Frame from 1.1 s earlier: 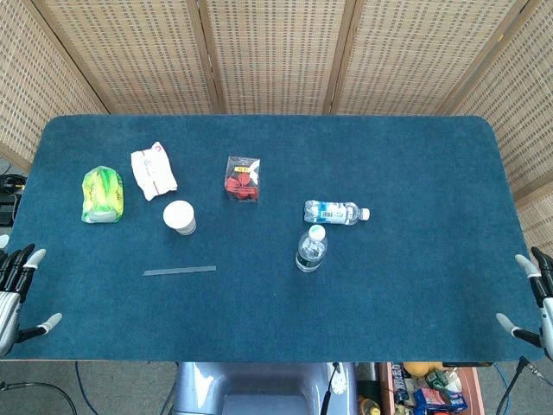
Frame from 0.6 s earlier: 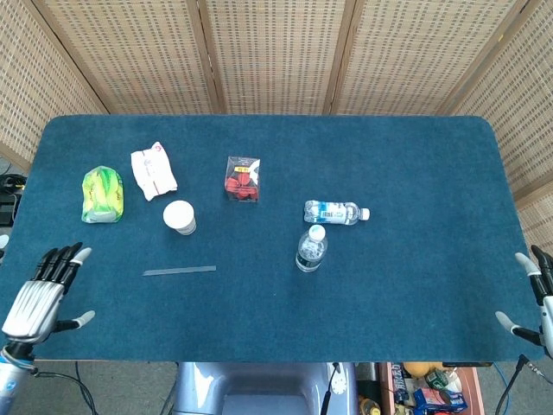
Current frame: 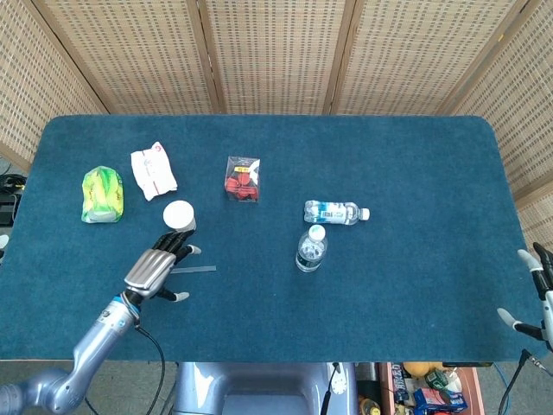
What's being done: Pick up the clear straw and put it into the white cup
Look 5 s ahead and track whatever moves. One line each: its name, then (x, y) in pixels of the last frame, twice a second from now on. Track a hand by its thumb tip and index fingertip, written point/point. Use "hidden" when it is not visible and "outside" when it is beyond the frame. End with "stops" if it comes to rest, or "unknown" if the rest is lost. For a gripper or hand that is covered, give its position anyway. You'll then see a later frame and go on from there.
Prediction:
clear straw: (180, 271) (180, 271) (180, 271) (180, 271) (180, 271) (180, 271) (184, 263) (193, 261) (172, 228) (148, 191) (165, 196)
left robot hand: (188, 295)/(200, 252) (199, 294)/(210, 257) (207, 281)/(213, 259) (212, 276)/(215, 262) (211, 274)/(213, 263) (210, 271)/(211, 266) (211, 272)/(213, 269) (213, 268)/(215, 263) (177, 225)/(180, 217) (142, 182)/(142, 176) (162, 188)/(163, 182)

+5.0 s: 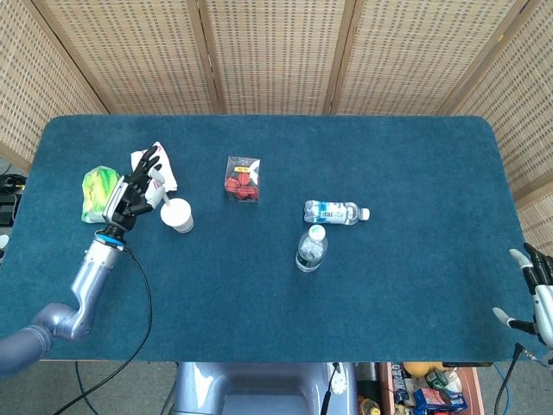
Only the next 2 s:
clear straw: (165, 196) (171, 201) (176, 202) (180, 198) (180, 198)
left robot hand: (162, 188)/(163, 182) (168, 194)/(169, 180) (169, 201)/(169, 169) (146, 217)/(130, 162) (130, 242)/(109, 173)

